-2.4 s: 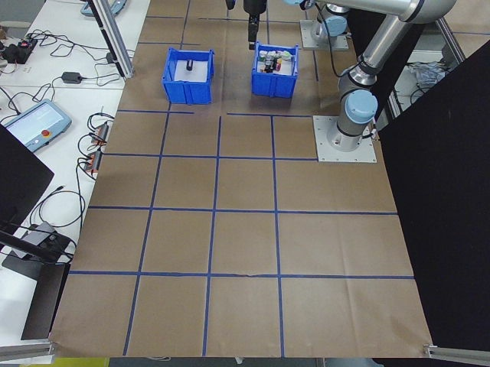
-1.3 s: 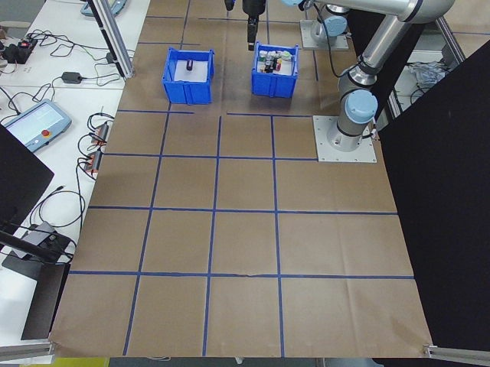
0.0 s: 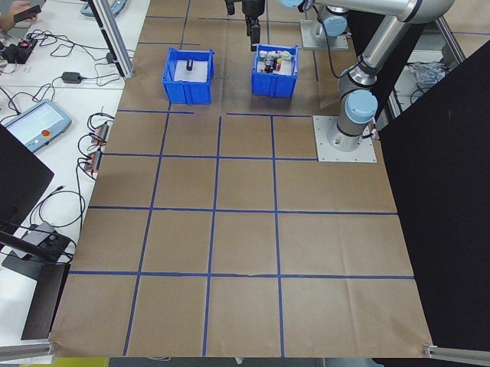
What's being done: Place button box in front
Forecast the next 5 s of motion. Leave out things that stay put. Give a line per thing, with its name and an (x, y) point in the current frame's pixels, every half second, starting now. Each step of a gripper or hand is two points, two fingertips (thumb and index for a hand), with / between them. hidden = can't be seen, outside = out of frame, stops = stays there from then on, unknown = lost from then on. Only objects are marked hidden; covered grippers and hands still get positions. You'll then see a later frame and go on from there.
blue bin with black cylinder: (188, 76) (188, 76) (188, 76) (188, 76) (188, 76) (188, 76) (188, 76) (188, 76) (188, 76) (188, 70) (186, 61)
black smartphone: (27, 14) (45, 13) (57, 13) stops
left gripper: outside outside outside outside outside outside (199, 61)/(220, 63) (200, 65)/(219, 68) (200, 70)/(218, 72) (202, 65)/(216, 67) (204, 55)/(212, 56)
right gripper: (254, 51)/(250, 37) (273, 50)/(259, 39) (290, 49)/(269, 41) (305, 46)/(282, 46) (307, 50)/(284, 50) (307, 55)/(285, 54) (308, 59)/(286, 58) (308, 62)/(287, 61) (308, 64)/(288, 63) (305, 65)/(289, 64) (300, 65)/(290, 65)
human hand: (28, 5)/(36, 16) (45, 12)/(53, 9) (46, 24)/(51, 15) (14, 44)/(10, 47) (14, 45)/(12, 47) (16, 44)/(18, 44) (19, 44)/(24, 42) stops

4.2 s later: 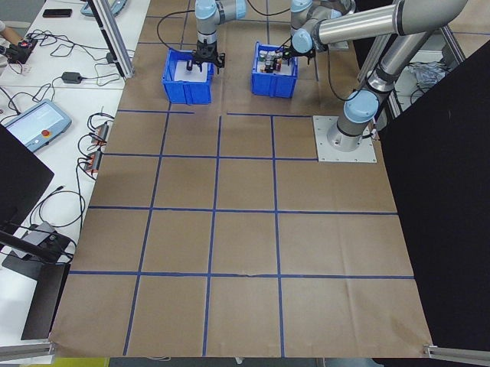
blue bin with buttons: (274, 71) (274, 71) (274, 71) (270, 73) (260, 77) (251, 80) (223, 76) (207, 71) (193, 65) (184, 63) (183, 68)
blue bin with black cylinder: (188, 76) (187, 67) (186, 57) (189, 42) (197, 21) (205, 0) (225, 0) (231, 0) (236, 0) (239, 0) (241, 2)
left gripper: (201, 72)/(218, 74) (203, 61)/(215, 63) (205, 51)/(211, 52) (206, 45)/(209, 46) outside outside outside outside outside outside outside
right gripper: (309, 65)/(288, 64) (303, 65)/(289, 65) (298, 66)/(291, 65) (291, 67)/(288, 66) (283, 70)/(279, 70) (274, 73)/(270, 73) (247, 69)/(243, 69) (230, 64)/(226, 64) (215, 59)/(212, 58) (207, 56)/(199, 54) (212, 57)/(195, 52)

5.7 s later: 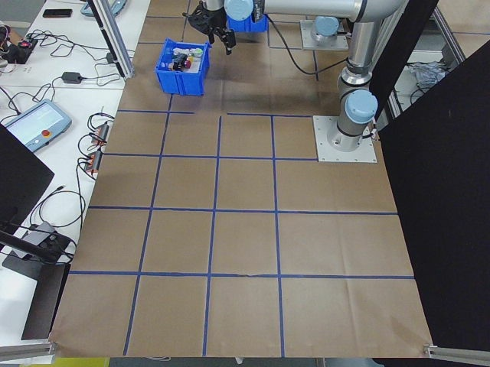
blue bin with black cylinder: (248, 11) (251, 24) (252, 35) (251, 46) (251, 56) (252, 60) (254, 62) stops
left gripper: (265, 7)/(268, 7) (269, 17)/(272, 17) (271, 28)/(274, 28) (270, 39)/(274, 39) (270, 50)/(273, 50) (269, 54)/(275, 54) (269, 56)/(277, 58) (268, 53)/(279, 55) (263, 36)/(279, 38) outside outside
right gripper: (229, 54)/(211, 44) (246, 53)/(239, 42) (257, 53)/(257, 41) (256, 55)/(257, 42) (255, 56)/(257, 43) (255, 57)/(258, 44) (255, 57)/(258, 44) (256, 57)/(259, 44) (259, 57)/(260, 44) (257, 58)/(258, 45) (252, 59)/(253, 46)

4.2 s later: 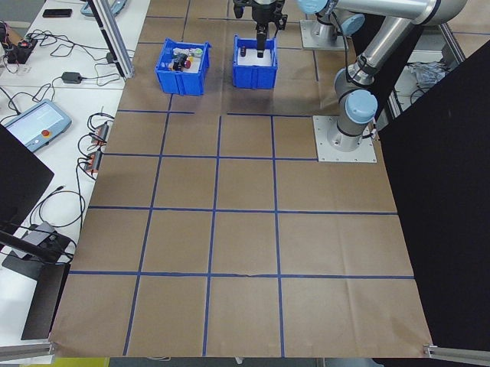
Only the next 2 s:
right gripper: (260, 57)/(261, 44) (255, 59)/(256, 45) (250, 60)/(251, 46) (245, 61)/(245, 47) (246, 61)/(246, 47)

